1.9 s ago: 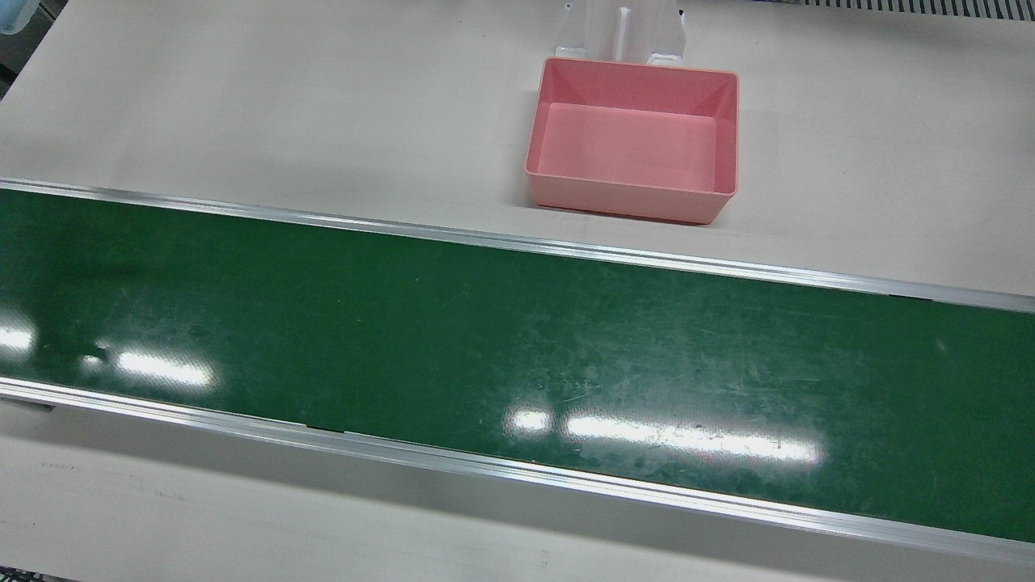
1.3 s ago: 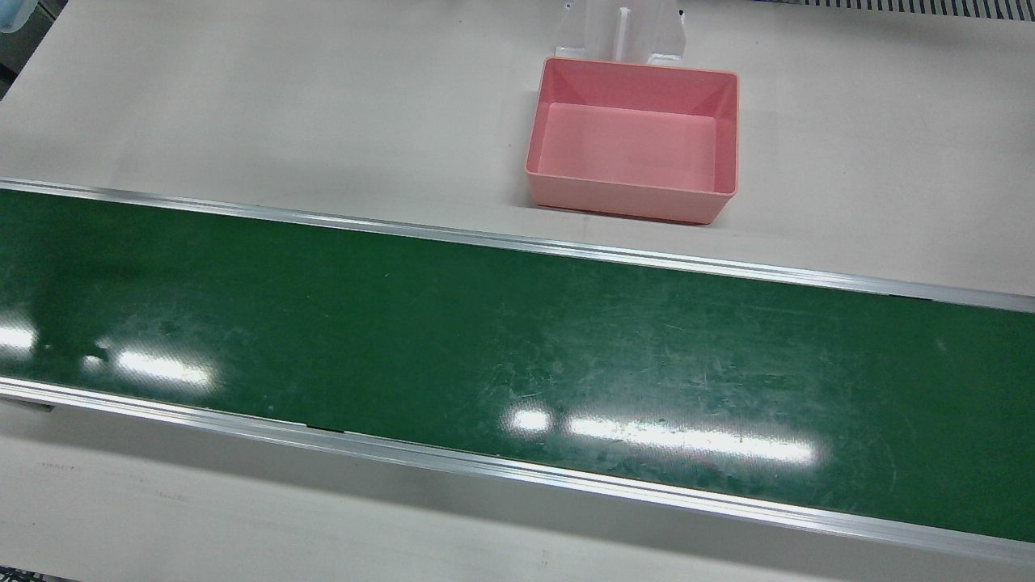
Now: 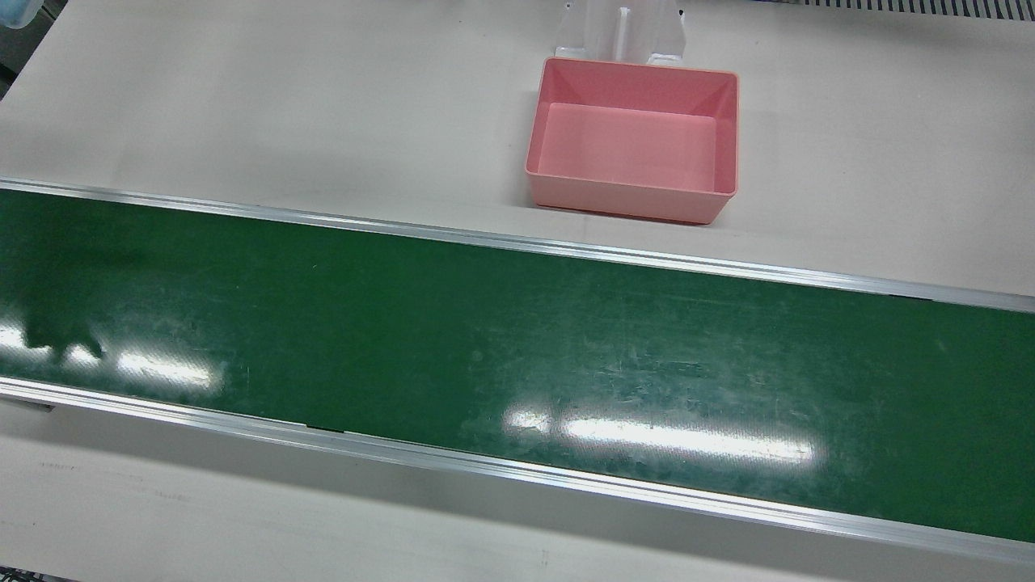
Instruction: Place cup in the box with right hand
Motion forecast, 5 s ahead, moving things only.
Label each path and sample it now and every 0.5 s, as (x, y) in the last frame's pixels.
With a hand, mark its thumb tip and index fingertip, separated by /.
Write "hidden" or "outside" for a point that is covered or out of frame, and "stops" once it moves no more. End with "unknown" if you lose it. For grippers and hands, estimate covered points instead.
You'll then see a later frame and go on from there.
blue plastic cup: hidden hidden hidden hidden hidden hidden (1033, 425) (1015, 420) (992, 415) (968, 409) (933, 403)
five-fingered robot hand: outside outside outside outside outside outside outside outside outside (278, 260)/(239, 341) (286, 262)/(253, 357)

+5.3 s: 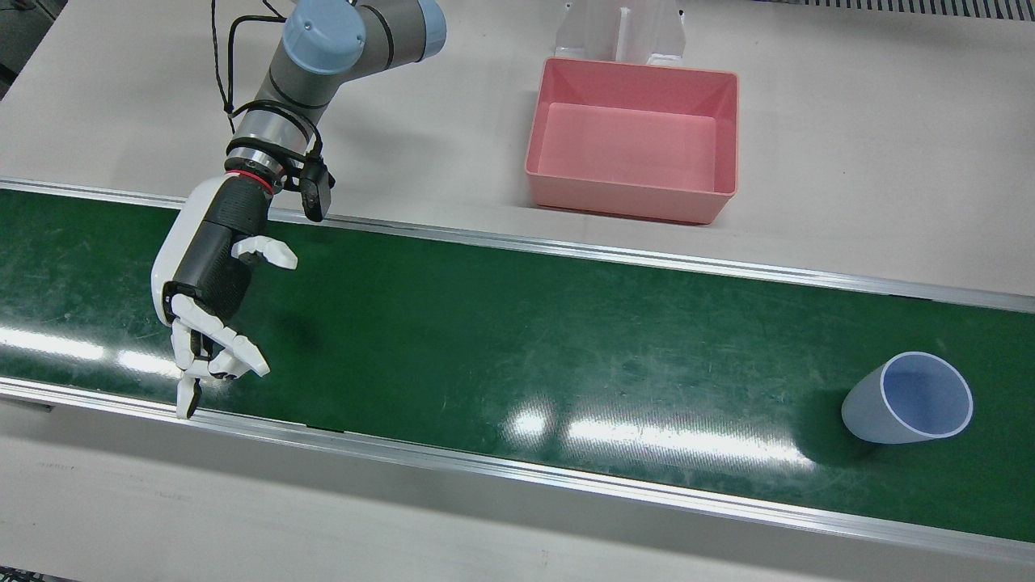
blue plastic cup: (907, 399) (870, 394) (832, 389) (796, 384) (759, 379) (721, 373) (683, 367) (646, 362) (609, 357) (572, 352) (536, 347)
five-fingered robot hand: (293, 264)/(265, 372) (306, 252)/(248, 388) (318, 241)/(236, 401) (327, 243)/(266, 385) (340, 245)/(294, 374) (365, 250)/(318, 384) (390, 256)/(343, 395) (412, 260)/(364, 404) (410, 261)/(365, 400) (411, 262)/(368, 397) (417, 264)/(373, 397)

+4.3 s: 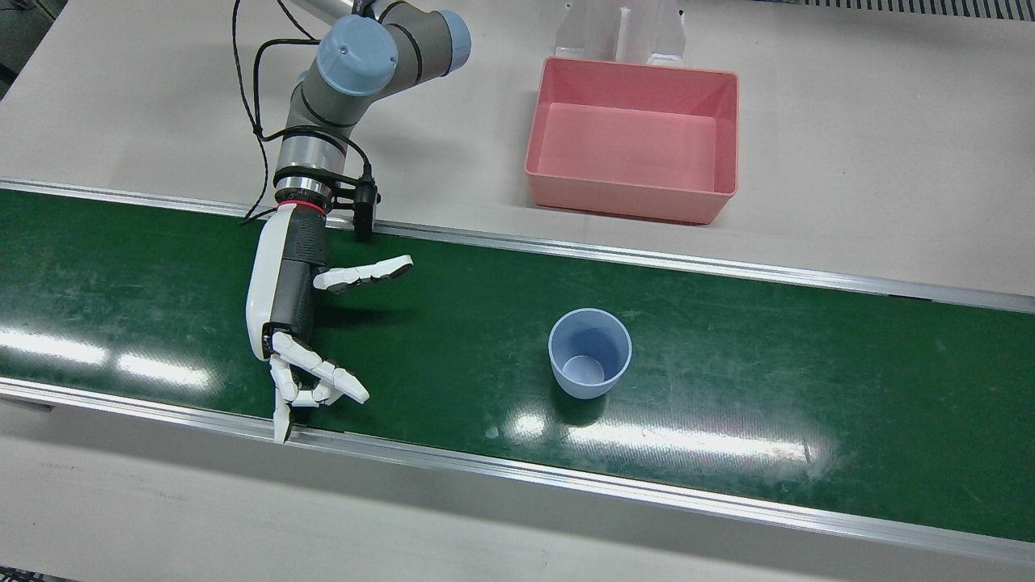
blue plastic cup: (589, 354) (553, 349) (517, 344) (482, 339) (448, 334) (414, 329) (381, 324) (377, 312) (372, 300) (386, 227) (427, 139)
five-fingered robot hand: (409, 262)/(365, 398) (414, 263)/(371, 397) (419, 264)/(376, 397) (424, 265)/(380, 396) (426, 265)/(383, 395) (428, 265)/(386, 394) (430, 265)/(388, 392) (427, 269)/(386, 377) (425, 272)/(384, 362) (439, 198)/(408, 284) (477, 105)/(458, 191)

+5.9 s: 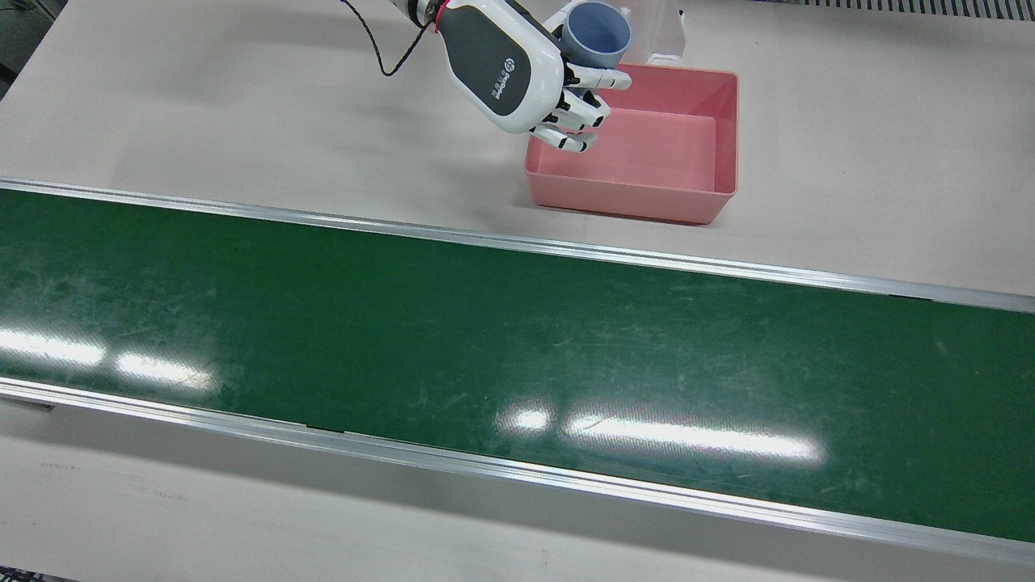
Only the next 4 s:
blue plastic cup: (593, 40) (597, 79) (600, 118) (606, 148) (627, 132) (642, 120) stops
five-fingered robot hand: (624, 16)/(627, 81) (626, 21)/(635, 93) (629, 26)/(642, 106) (614, 28)/(635, 114) (505, 13)/(544, 98) (334, 1)/(393, 92) (87, 0)/(162, 108) outside outside

